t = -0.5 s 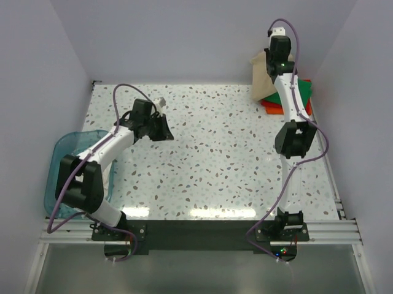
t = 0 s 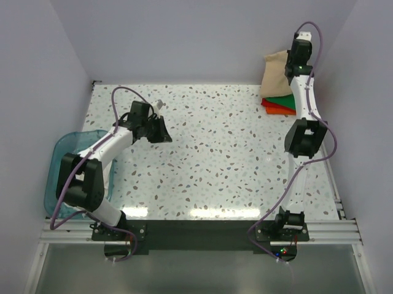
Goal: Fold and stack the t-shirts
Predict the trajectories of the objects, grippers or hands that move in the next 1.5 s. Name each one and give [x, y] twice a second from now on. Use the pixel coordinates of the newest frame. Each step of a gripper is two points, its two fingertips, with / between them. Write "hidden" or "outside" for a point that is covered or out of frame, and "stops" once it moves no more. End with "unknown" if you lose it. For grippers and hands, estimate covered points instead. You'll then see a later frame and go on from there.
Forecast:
tan folded t-shirt: [281, 75] [285, 83] stops
robot's left gripper: [170, 140]/[171, 140] [170, 140]/[172, 140] [164, 135]/[167, 135] [158, 144]/[161, 144]
robot's right gripper: [297, 67]/[297, 67] [280, 79]/[298, 85] [246, 98]/[267, 103] [242, 139]/[261, 142]

